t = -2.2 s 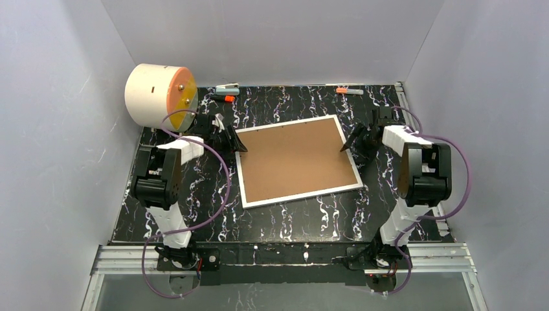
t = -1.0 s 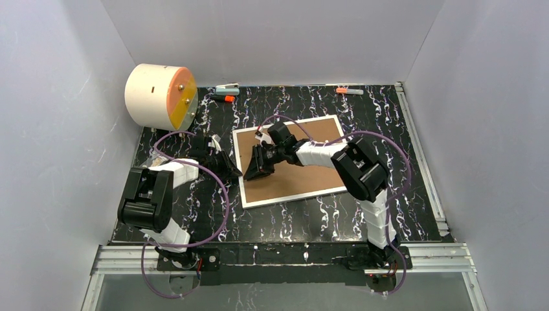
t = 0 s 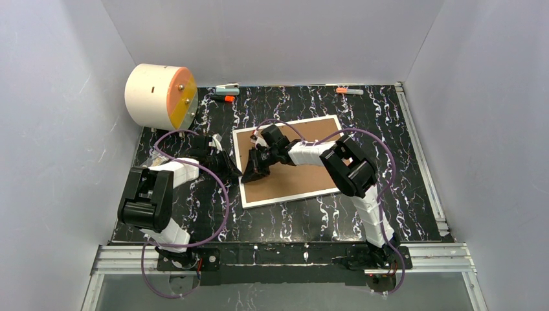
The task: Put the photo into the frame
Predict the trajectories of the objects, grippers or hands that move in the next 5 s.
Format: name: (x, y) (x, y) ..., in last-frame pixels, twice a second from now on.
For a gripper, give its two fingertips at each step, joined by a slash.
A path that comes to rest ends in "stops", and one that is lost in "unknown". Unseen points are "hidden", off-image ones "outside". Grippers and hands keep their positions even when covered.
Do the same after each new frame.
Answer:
robot's left gripper: (238, 176)/(240, 174) (238, 176)/(240, 175) (237, 176)/(240, 175) (237, 176)/(240, 174) (236, 171)/(241, 168) (235, 161)/(243, 156) (238, 152)/(246, 147) (253, 133)/(261, 130) (254, 130)/(267, 128) (216, 141)/(233, 135) (229, 168)/(235, 164)
robot's right gripper: (242, 181)/(243, 181) (240, 180)/(244, 181) (241, 180)/(245, 182) (243, 178)/(248, 180) (287, 131)/(299, 135) (340, 137)/(357, 147) (336, 152)/(351, 161) (328, 187)/(340, 199) (342, 176)/(359, 190) (292, 152)/(304, 156) (244, 170)/(246, 170)

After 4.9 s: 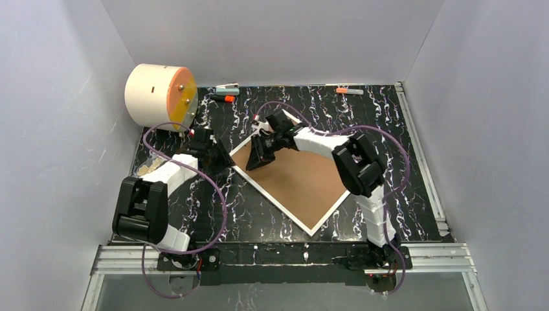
white picture frame with brown backing: (297, 168) (298, 168) (298, 168) (298, 168) (298, 168) (298, 168) (298, 168) (300, 166) (302, 164) (305, 162) (307, 160)
robot's left gripper: (226, 168)/(234, 163) (233, 168)/(237, 166) (233, 168)/(237, 166) (233, 168)/(236, 166) (233, 168)/(236, 166) (233, 168)/(236, 166) (233, 168)/(236, 166) (234, 164)/(242, 160) (245, 142)/(252, 138) (243, 155)/(253, 149) (254, 157)/(257, 155)
robot's right gripper: (247, 168)/(249, 168) (242, 169)/(243, 170) (241, 170)/(241, 170) (241, 169)/(242, 169) (240, 168)/(243, 169) (241, 168)/(244, 169) (245, 164)/(250, 166) (288, 131)/(295, 133) (279, 150)/(287, 151) (262, 169)/(265, 169) (264, 168)/(267, 168)

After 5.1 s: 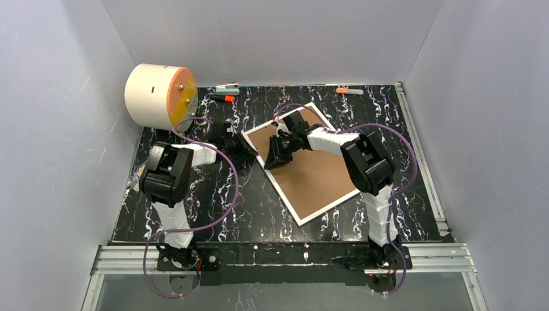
robot's left gripper: (254, 157)/(257, 155) (254, 157)/(257, 155) (254, 157)/(257, 155) (254, 157)/(257, 155) (254, 157)/(257, 155) (254, 157)/(256, 155) (254, 157)/(256, 155) (254, 157)/(256, 155) (254, 157)/(258, 154) (259, 148)/(263, 145) (262, 141)/(267, 138)
robot's right gripper: (265, 167)/(267, 167) (270, 165)/(273, 165) (265, 164)/(266, 164) (266, 168)/(267, 168) (266, 167)/(268, 168) (265, 167)/(269, 168) (265, 167)/(270, 169) (270, 166)/(274, 168) (282, 152)/(290, 154) (344, 134)/(358, 142) (346, 146)/(361, 156)

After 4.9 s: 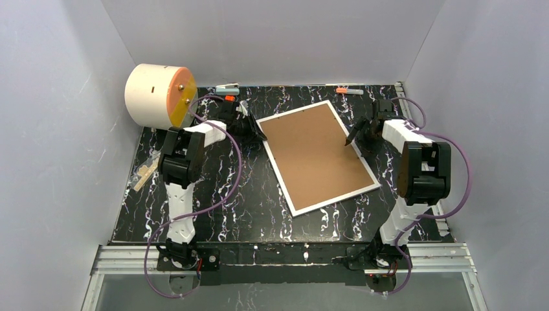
white picture frame with brown backing: (315, 155) (316, 154) (316, 154) (316, 154) (316, 154) (316, 154) (316, 154) (316, 154) (310, 153) (298, 155) (286, 161)
robot's left gripper: (262, 142)/(266, 139) (263, 138)/(269, 135) (259, 151)/(268, 147) (268, 158)/(272, 156) (268, 158)/(271, 157) (268, 158)/(271, 157) (267, 158)/(272, 155) (268, 157)/(277, 153) (268, 157)/(278, 152) (256, 141)/(266, 137) (257, 134)/(268, 132)
robot's right gripper: (347, 145)/(362, 155) (336, 149)/(351, 159) (278, 169)/(281, 170) (277, 176)/(279, 177) (281, 175)/(284, 176) (281, 174)/(286, 177) (300, 154)/(310, 158) (357, 139)/(372, 150) (349, 151)/(364, 161) (316, 177)/(331, 183) (288, 199)/(304, 204)

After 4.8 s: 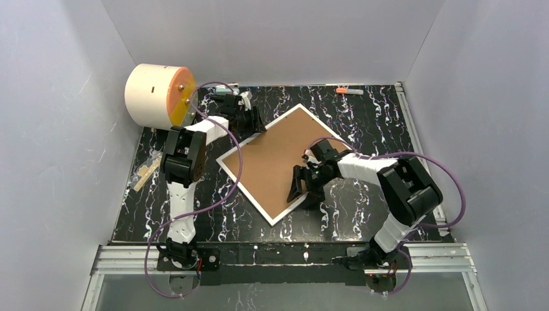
robot's left gripper: (258, 134)/(267, 132) (244, 139)/(258, 134) (213, 162)/(228, 156) (219, 175)/(225, 172) (222, 173)/(226, 171) (223, 173)/(226, 171) (223, 173)/(226, 171) (223, 173)/(226, 171) (223, 173)/(226, 171) (226, 176)/(236, 169) (227, 178)/(232, 175)
robot's right gripper: (288, 200)/(302, 205) (289, 176)/(305, 177) (241, 169)/(244, 169) (228, 176)/(231, 177) (228, 175)/(231, 176) (228, 174)/(232, 175) (227, 174)/(234, 175) (227, 173)/(235, 174) (238, 166)/(244, 167) (258, 189)/(258, 189) (250, 202)/(250, 202)

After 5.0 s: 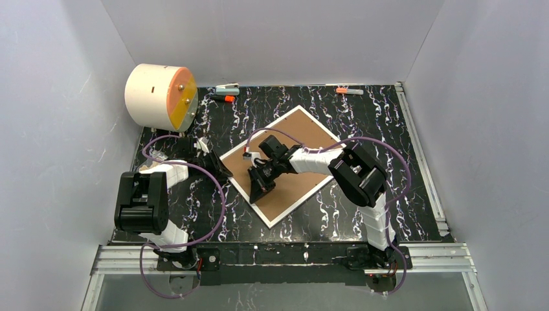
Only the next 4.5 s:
robot's left gripper: (227, 178)/(232, 175) (227, 179)/(230, 176) (227, 179)/(230, 176) (227, 178)/(230, 176) (227, 178)/(230, 176) (227, 178)/(230, 176) (226, 178)/(230, 175) (216, 149)/(233, 143) (227, 148)/(241, 148) (240, 165)/(247, 164)
robot's right gripper: (250, 202)/(250, 202) (248, 201)/(251, 200) (257, 196)/(259, 196) (258, 196)/(258, 196) (252, 198)/(252, 198) (251, 199)/(253, 199) (266, 183)/(270, 184) (301, 160)/(315, 163) (323, 173)/(342, 181) (333, 163)/(345, 169)

